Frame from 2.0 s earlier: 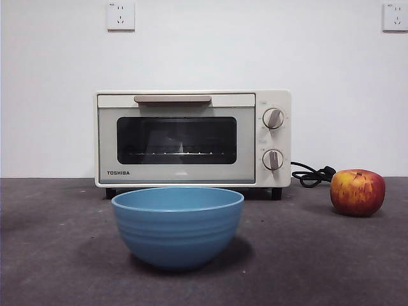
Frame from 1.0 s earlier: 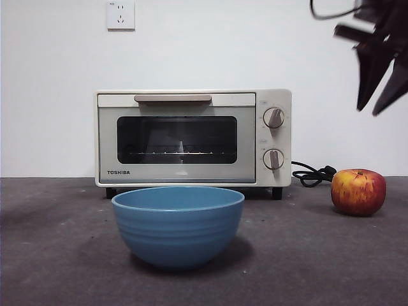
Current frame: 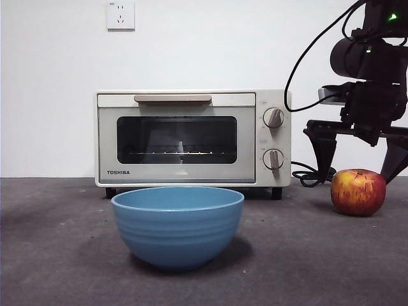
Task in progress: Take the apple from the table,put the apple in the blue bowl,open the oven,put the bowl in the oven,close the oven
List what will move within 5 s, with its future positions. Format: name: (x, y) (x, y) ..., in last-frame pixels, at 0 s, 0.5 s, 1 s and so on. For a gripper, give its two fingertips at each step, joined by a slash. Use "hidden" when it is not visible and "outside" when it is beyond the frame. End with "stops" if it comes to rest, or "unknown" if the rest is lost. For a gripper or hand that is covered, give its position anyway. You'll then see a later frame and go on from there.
red and yellow apple: (358, 193) (360, 192) (320, 125) (214, 127) (186, 165) (172, 180) (176, 185) (192, 213) (189, 215) stops
left gripper: outside outside outside outside outside outside outside outside (37, 69)/(42, 66) (119, 65)/(123, 62) (146, 74)/(149, 71)
right gripper: (323, 183)/(382, 185) (333, 190)/(384, 188) (288, 121)/(349, 124) (178, 119)/(248, 126) (146, 162)/(220, 159) (132, 179)/(206, 174) (136, 185)/(209, 179) (128, 186)/(216, 186) (210, 112)/(259, 114) (303, 80)/(307, 79) outside

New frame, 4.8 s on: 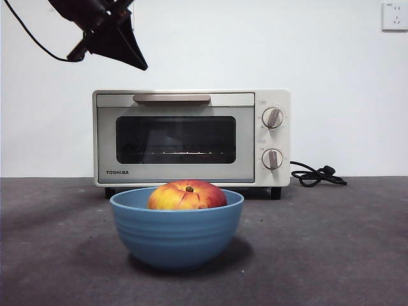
oven door with glass window: (177, 138) (177, 138) (175, 138) (172, 142) (172, 143) (168, 156) (165, 168) (164, 181) (163, 190) stops
left gripper: (144, 70)/(147, 67) (150, 82)/(153, 79) (158, 96)/(162, 94) (162, 114)/(167, 112) (161, 116)/(166, 114) (136, 148)/(142, 145) (120, 159)/(126, 156) (88, 108)/(95, 104) (66, 71)/(73, 67) outside outside
right gripper: outside outside outside (402, 75)/(407, 82) (403, 76)/(407, 82) (396, 71)/(403, 77) (399, 73)/(404, 80) (355, 95)/(360, 101) (296, 121)/(309, 130) (231, 159)/(264, 171) (230, 202)/(246, 200)

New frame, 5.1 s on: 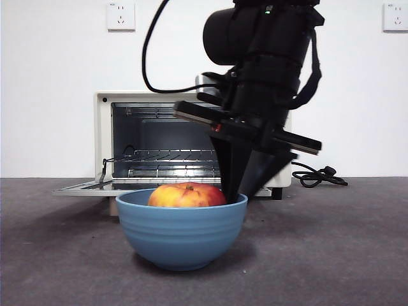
red and yellow apple: (187, 217) (167, 115) (173, 115) (207, 123) (215, 132) (211, 134) stops
blue bowl: (182, 228) (161, 124) (170, 122) (204, 130) (212, 138) (209, 141) stops
right gripper: (230, 207)/(244, 204) (208, 116)/(213, 117) (205, 122)/(208, 124) (234, 127)/(238, 129) (241, 137)/(245, 138) (237, 136)/(255, 144) (237, 120)/(264, 128) (248, 73)/(275, 76) (282, 16)/(307, 18) (344, 19)/(357, 23) (379, 21)/(385, 26)

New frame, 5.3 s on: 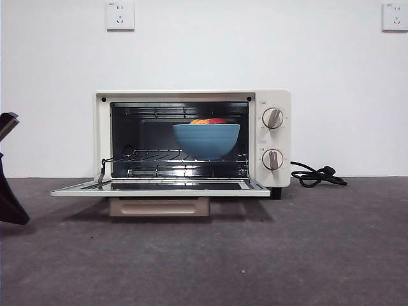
oven door with glass window: (163, 190) (163, 190) (163, 184) (169, 163) (177, 138) stops
left gripper: (25, 224)/(30, 219) (45, 210)/(48, 205) (57, 198)/(61, 194) (79, 157)/(82, 154) (105, 101)/(107, 98) (99, 86)/(101, 82) outside outside outside outside outside
right gripper: outside outside (401, 2)/(406, 4) (398, 0)/(404, 2) (398, 0)/(404, 2) (397, 1)/(403, 5) (393, 6)/(400, 13) stops

